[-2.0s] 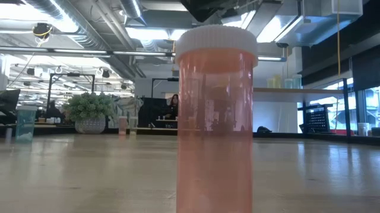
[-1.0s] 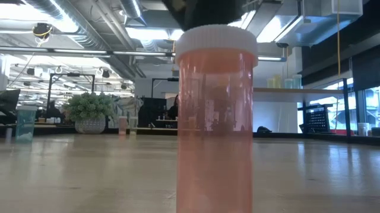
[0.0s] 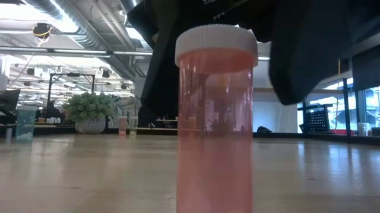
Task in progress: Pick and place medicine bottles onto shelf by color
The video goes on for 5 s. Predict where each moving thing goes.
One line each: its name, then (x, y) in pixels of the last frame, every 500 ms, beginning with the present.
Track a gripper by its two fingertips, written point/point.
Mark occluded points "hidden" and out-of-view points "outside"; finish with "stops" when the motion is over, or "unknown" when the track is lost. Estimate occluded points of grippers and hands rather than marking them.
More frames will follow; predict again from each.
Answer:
pink medicine bottle with white cap: (216, 123) (214, 123) (208, 124) (204, 37) hidden hidden hidden hidden (267, 19) (258, 37) (254, 63)
robot's left gripper: outside outside outside outside outside outside outside outside outside outside (170, 2)/outside
robot's right gripper: (313, 77)/(163, 106) (273, 85)/(178, 103) (251, 88)/(183, 106) outside/(187, 8) outside outside outside outside outside/(260, 0) (252, 34)/(258, 36) (248, 62)/(255, 63)

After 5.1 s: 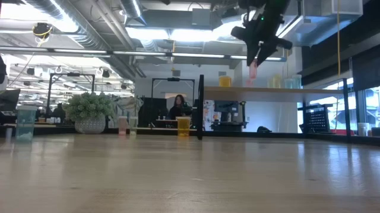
pink medicine bottle with white cap: (254, 69) (257, 78) (256, 79) (255, 78) (255, 79) stops
robot's right gripper: (248, 66)/(255, 67) (253, 75)/(260, 76) (251, 75)/(258, 76) (250, 75)/(257, 76) (250, 75)/(257, 76) (250, 76)/(257, 76) (249, 80)/(256, 81) (249, 80)/(257, 81) (247, 78)/(257, 79) (247, 70)/(257, 71) (241, 39)/(249, 40)

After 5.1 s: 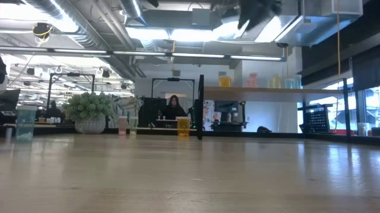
robot's left gripper: (159, 6)/outside outside outside outside outside outside outside outside outside outside outside
robot's right gripper: (238, 29)/(246, 31) outside outside outside outside outside outside outside outside outside outside

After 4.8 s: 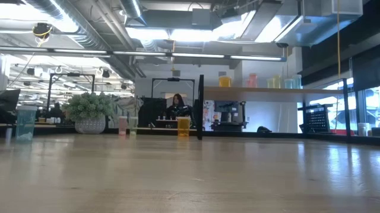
orange medicine bottle: hidden hidden hidden hidden hidden hidden hidden hidden hidden (113, 10) (164, 10)
robot's left gripper: outside outside outside outside outside outside outside outside (25, 24)/outside (111, 12)/outside (168, 7)/outside

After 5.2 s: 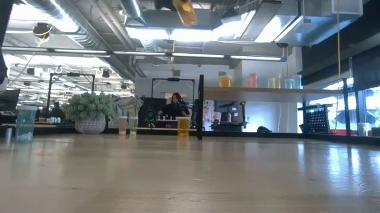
orange medicine bottle: (185, 10) (201, 28) (218, 45) (221, 42) (221, 34) (221, 29) (224, 25) (227, 22) stops
robot's left gripper: (184, 12)/(186, 2) (207, 36)/(208, 31) (220, 48)/(222, 45) (221, 47)/(223, 43) (220, 47)/(223, 43) (218, 29)/(220, 25) (224, 23)/(226, 17) (226, 22)/(227, 17) stops
robot's right gripper: outside outside (261, 12)/(262, 15) (250, 22)/(250, 23) (248, 18)/(249, 20) (251, 16)/(252, 18) (245, 16)/(246, 17) (244, 19)/(244, 19) (243, 22)/(244, 21) (242, 22)/(242, 22) (235, 21)/(237, 21)

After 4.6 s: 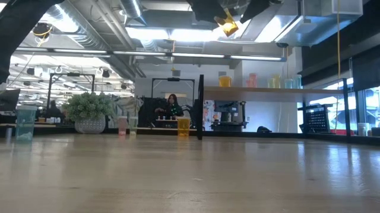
robot's right gripper: (241, 23)/(242, 22) (234, 22)/(236, 22) (233, 24)/(235, 26) stops

